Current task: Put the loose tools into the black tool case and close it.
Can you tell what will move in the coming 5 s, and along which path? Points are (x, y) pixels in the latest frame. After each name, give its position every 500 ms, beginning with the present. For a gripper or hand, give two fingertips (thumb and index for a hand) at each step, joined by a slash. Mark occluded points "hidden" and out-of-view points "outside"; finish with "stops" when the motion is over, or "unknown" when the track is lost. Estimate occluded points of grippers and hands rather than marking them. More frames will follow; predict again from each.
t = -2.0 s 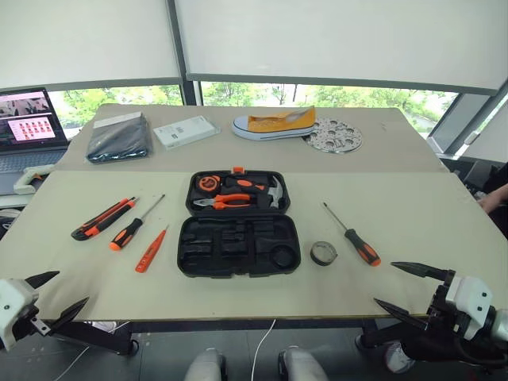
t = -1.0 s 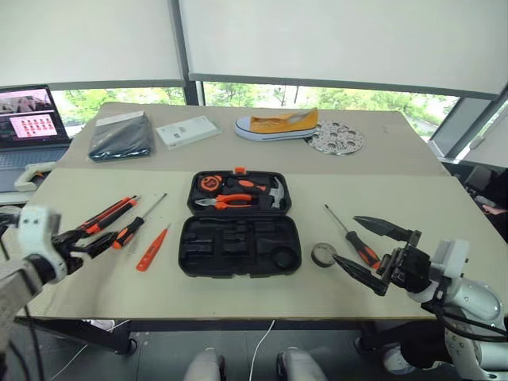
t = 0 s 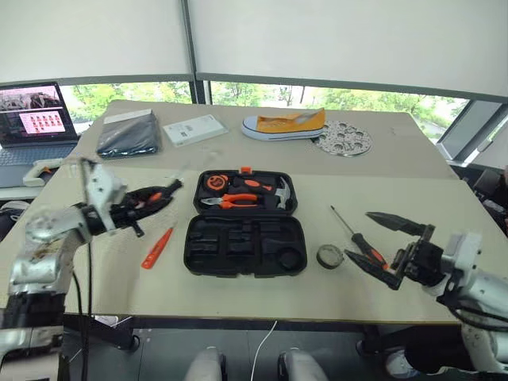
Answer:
black and orange screwdriver: (164, 190) (214, 210) (223, 218) (228, 221) (228, 223) stops
black and orange screwdriver: (356, 239) (356, 239) (356, 239) (356, 239) (356, 239) (356, 239) (356, 239) (356, 239) (345, 203) (271, 216) (251, 228)
left gripper: (169, 188)/(172, 198) (207, 208)/(209, 219) (219, 214)/(219, 223) (222, 211)/(223, 225) (217, 204)/(224, 220) (213, 197)/(225, 214) (183, 237)/(183, 279) (202, 229)/(205, 271) (193, 231)/(201, 271) (164, 228)/(180, 261) (158, 223)/(179, 253)
right gripper: (366, 214)/(344, 251) (363, 211)/(344, 249) (355, 210)/(338, 250) (359, 216)/(341, 253) (378, 226)/(355, 256) (398, 237)/(369, 260) (433, 283)/(398, 293) (380, 244)/(355, 257) (361, 211)/(349, 221) (278, 214)/(276, 224) (254, 222)/(253, 232)

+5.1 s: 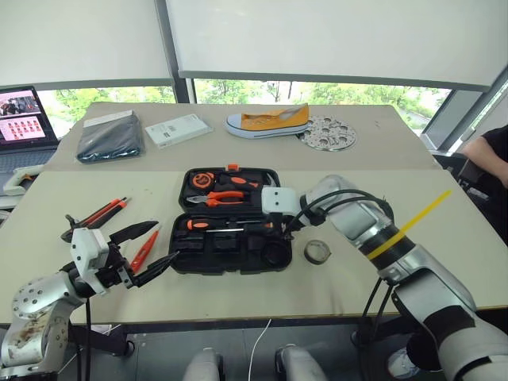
orange voltage tester pen: (151, 251) (151, 251) (151, 251) (151, 251) (151, 251) (149, 251) (145, 252) (130, 240) (181, 231) (208, 236) (207, 239)
left gripper: (159, 222)/(179, 252) (162, 225)/(183, 254) (157, 226)/(179, 254) (108, 249)/(135, 268) (47, 276)/(81, 285) (55, 283)/(89, 287) (133, 252)/(161, 257) (124, 243)/(133, 248) (173, 229)/(177, 238) (202, 231)/(203, 242) (202, 230)/(204, 246)
right gripper: (252, 224)/(252, 233) (248, 211)/(254, 226) (243, 226)/(244, 230) (265, 222)/(265, 240) (295, 216)/(293, 252) (314, 205)/(309, 247) (307, 192)/(301, 235) (310, 197)/(303, 240) (321, 206)/(314, 248) (328, 214)/(320, 254) (329, 216)/(321, 257)

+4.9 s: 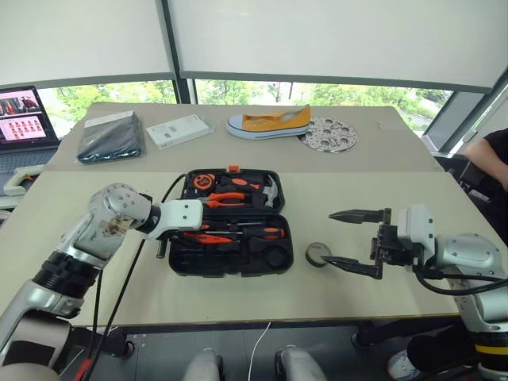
orange and black utility knife: hidden hidden (102, 220) (102, 220) (102, 220) (102, 220) (100, 220) (97, 221) (118, 224) (162, 238) (205, 252)
left gripper: (202, 232)/(204, 245) (198, 225)/(202, 251) (213, 233)/(213, 237) (187, 230)/(191, 239) (157, 227)/(165, 241) (8, 298)/(38, 294) (47, 264)/(68, 264) (86, 230)/(98, 233) (122, 219)/(130, 226) (162, 233)/(169, 244) (202, 246)/(207, 261)
right gripper: (329, 217)/(321, 257) (329, 215)/(321, 256) (328, 215)/(320, 255) (326, 214)/(317, 253) (325, 212)/(313, 252) (311, 216)/(297, 256) (313, 213)/(298, 253) (316, 211)/(299, 249) (319, 211)/(304, 251) (326, 216)/(313, 257) (332, 220)/(322, 263)

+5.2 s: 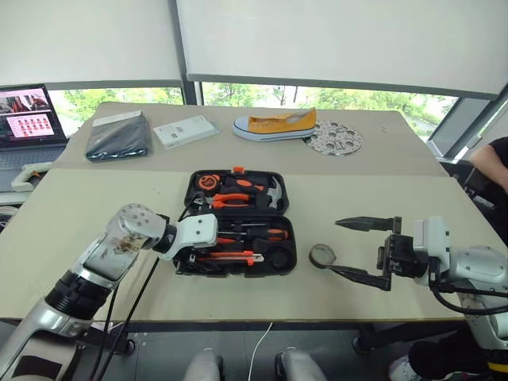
roll of black tape: (322, 253) (322, 253) (322, 253) (322, 253) (322, 253) (322, 253) (322, 253) (322, 253) (312, 253) (298, 254) (285, 254)
left gripper: (218, 252)/(222, 268) (235, 238)/(237, 265) (236, 246)/(237, 262) (231, 259)/(232, 264) (230, 257)/(230, 261) (221, 251)/(223, 263) (210, 244)/(214, 270) (198, 237)/(206, 276) (202, 240)/(209, 281) stops
right gripper: (335, 222)/(325, 265) (334, 221)/(324, 264) (332, 221)/(322, 262) (332, 222)/(321, 262) (333, 225)/(321, 264) (336, 231)/(324, 268) (338, 238)/(328, 275) (341, 245)/(333, 281) (317, 248)/(309, 276) (300, 250)/(293, 271) (283, 253)/(277, 267)

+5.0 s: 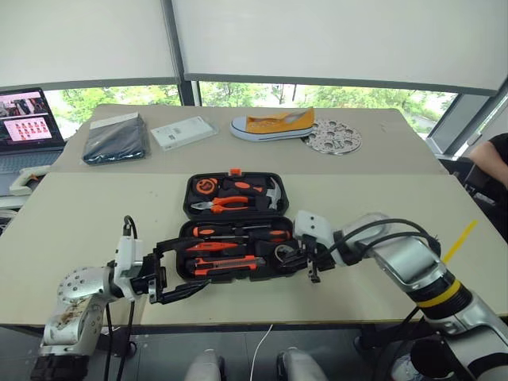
black and orange screwdriver: (225, 229) (225, 229) (225, 229) (229, 236) (236, 247) (236, 246) (239, 244) (241, 238) (245, 224) hidden hidden
black and orange screwdriver: (254, 236) (254, 236) (254, 236) (260, 245) (268, 256) (268, 256) (269, 254) (271, 248) (277, 229) hidden hidden
orange voltage tester pen: (211, 246) (211, 246) (211, 246) (216, 253) (222, 264) (223, 264) (225, 262) (227, 256) (233, 242) hidden hidden
orange and black utility knife: (223, 265) (223, 266) (223, 266) (226, 275) (233, 287) (234, 287) (235, 284) (238, 278) (246, 261) hidden hidden
roll of black tape: (285, 254) (284, 256) (282, 258) (287, 272) (297, 285) (297, 285) (299, 283) (301, 275) (307, 253) hidden hidden
black tool case: (237, 228) (237, 228) (237, 228) (241, 236) (249, 247) (250, 247) (251, 245) (253, 236) (257, 208) (259, 235) (259, 252)
left gripper: (204, 240)/(211, 280) (194, 233)/(200, 259) (187, 223)/(191, 233) (190, 224)/(192, 227) (180, 228)/(188, 234) (168, 209)/(185, 216) (188, 209)/(196, 215) (202, 204)/(204, 210) (195, 194)/(198, 199) (174, 211)/(179, 217) (179, 220)/(182, 226)
right gripper: (283, 253)/(277, 267) (284, 238)/(279, 248) (284, 221)/(282, 226) (292, 224)/(291, 228) (314, 233)/(311, 241) (327, 214)/(315, 229) (310, 213)/(305, 223) (299, 205)/(298, 211) (313, 182)/(311, 187) (334, 220)/(331, 224) (328, 262)/(325, 266)

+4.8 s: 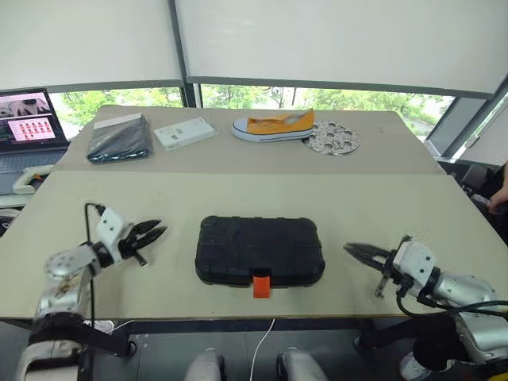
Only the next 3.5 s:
black tool case: (260, 252) (257, 252) (258, 235) (257, 235) (257, 236) (256, 237) stops
left gripper: (162, 221)/(167, 227) (205, 219)/(205, 225) (185, 217)/(187, 221) (209, 216)/(210, 219) (244, 227)/(244, 230) (266, 233)/(266, 237) stops
right gripper: (347, 243)/(343, 247) (300, 291)/(299, 294) (307, 241)/(306, 244) (299, 249)/(298, 252) (288, 259)/(288, 262) (280, 262)/(279, 266) (275, 258)/(275, 261) (268, 238)/(268, 241)
hand on the right: (490, 203)/(492, 212) outside outside outside outside (491, 210)/(494, 215) (471, 210)/(479, 223) outside

